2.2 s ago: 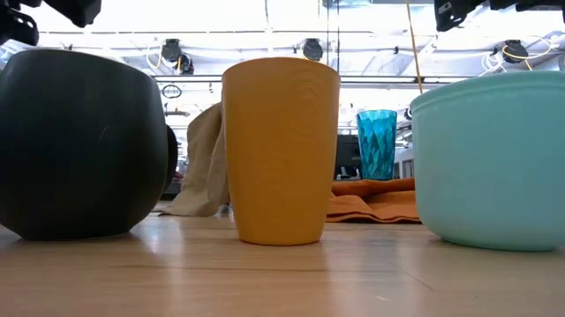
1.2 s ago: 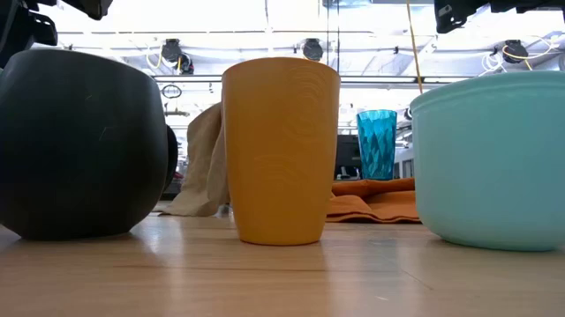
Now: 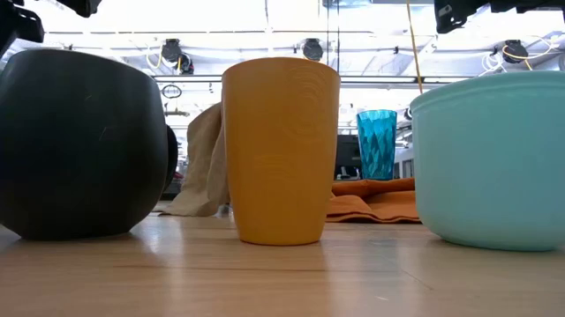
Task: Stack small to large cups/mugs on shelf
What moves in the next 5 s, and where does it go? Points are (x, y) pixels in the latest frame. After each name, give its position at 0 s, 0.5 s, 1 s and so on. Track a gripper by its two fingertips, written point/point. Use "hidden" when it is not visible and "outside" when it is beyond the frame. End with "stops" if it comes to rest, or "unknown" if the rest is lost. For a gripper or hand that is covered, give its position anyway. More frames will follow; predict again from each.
light green plastic cup: hidden hidden hidden hidden hidden hidden hidden (21, 33) (106, 22) (176, 10) (225, 9)
robot's left gripper: outside outside outside outside outside outside outside (43, 26)/(43, 26) (120, 37)/(120, 37) (193, 8)/(193, 8) (227, 4)/(227, 4)
robot's right gripper: outside outside outside outside outside outside outside outside/(405, 8) (358, 1)/(352, 31) outside/(343, 27) outside/(319, 31)

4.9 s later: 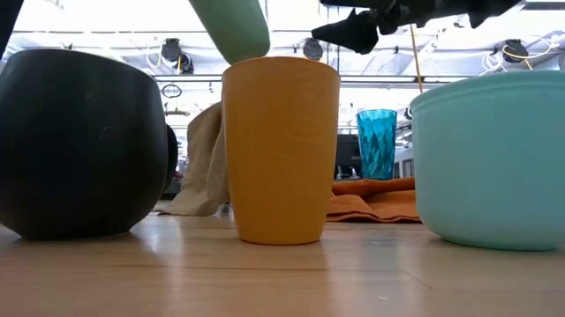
robot's left gripper: (227, 4)/(227, 4) (228, 6)/(228, 6) (226, 0)/(226, 0) (228, 3)/(228, 3) (227, 2)/(227, 2) (228, 3)/(228, 3) (228, 3)/(228, 3) (229, 6)/(228, 5) (229, 5)/(227, 2) (230, 10)/outside outside
robot's right gripper: outside/(321, 31) outside/(295, 12) outside/(267, 13) outside/(251, 32) outside/(230, 27) outside/(230, 26) outside/(231, 24) outside/(231, 22) outside/(230, 19) outside/(230, 15) outside/(233, 18)

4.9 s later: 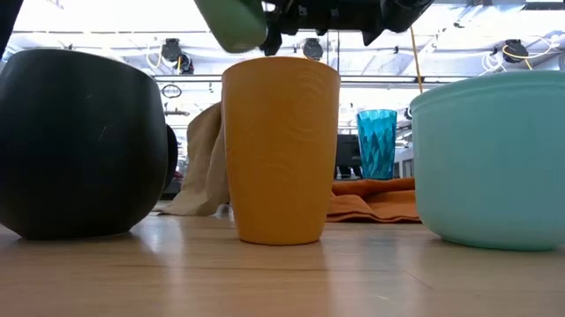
light green plastic cup: (229, 4) (257, 1) hidden hidden (374, 23) (386, 33) (389, 36) (390, 37) (386, 41) (366, 54) (350, 77)
robot's right gripper: outside/(232, 14) outside/(245, 8) outside outside (363, 15)/(368, 33) (376, 32)/(383, 48) (415, 22)/(415, 41) (394, 40)/(401, 54) (374, 38)/(383, 54) (356, 49)/(367, 63) (342, 77)/(354, 89)

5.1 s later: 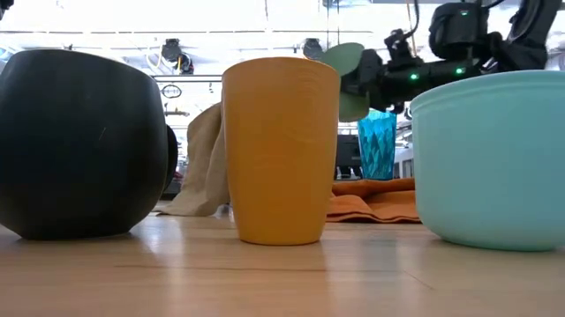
light green plastic cup: (347, 82) (335, 106) (334, 119) (334, 128) (329, 132) (326, 135) (327, 138) stops
robot's right gripper: (337, 80)/(350, 91) (326, 107)/(342, 113) (326, 119)/(343, 125) (328, 129)/(345, 134) (325, 132)/(342, 137) (319, 135)/(336, 137) (322, 139)/(341, 141) (324, 145)/(343, 146) (324, 146)/(343, 147) (322, 145)/(340, 146) (322, 140)/(342, 142)

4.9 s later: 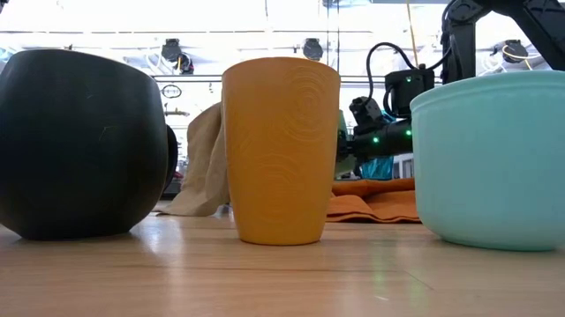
light green plastic cup: (328, 141) (328, 138) (328, 145) (328, 149) (332, 147) (338, 148) stops
robot's right gripper: (323, 142)/(343, 144) (322, 138)/(341, 140) (320, 137)/(342, 140) (319, 137)/(341, 139) (324, 130)/(347, 132) (325, 127)/(348, 129) (326, 136)/(348, 137) (329, 147)/(351, 148) (334, 148)/(356, 148) (336, 152)/(358, 148) (353, 136)/(375, 137)

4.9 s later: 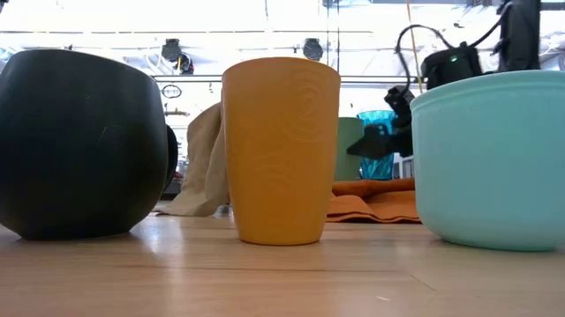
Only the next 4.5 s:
robot's right gripper: (352, 142)/(374, 141) (351, 128)/(371, 127) (360, 119)/(368, 119) (365, 122)/(365, 122) (363, 124)/(363, 124) (360, 122)/(360, 122) (359, 126)/(359, 126) (360, 127)/(360, 127) (359, 126)/(359, 126) (356, 135)/(356, 135)

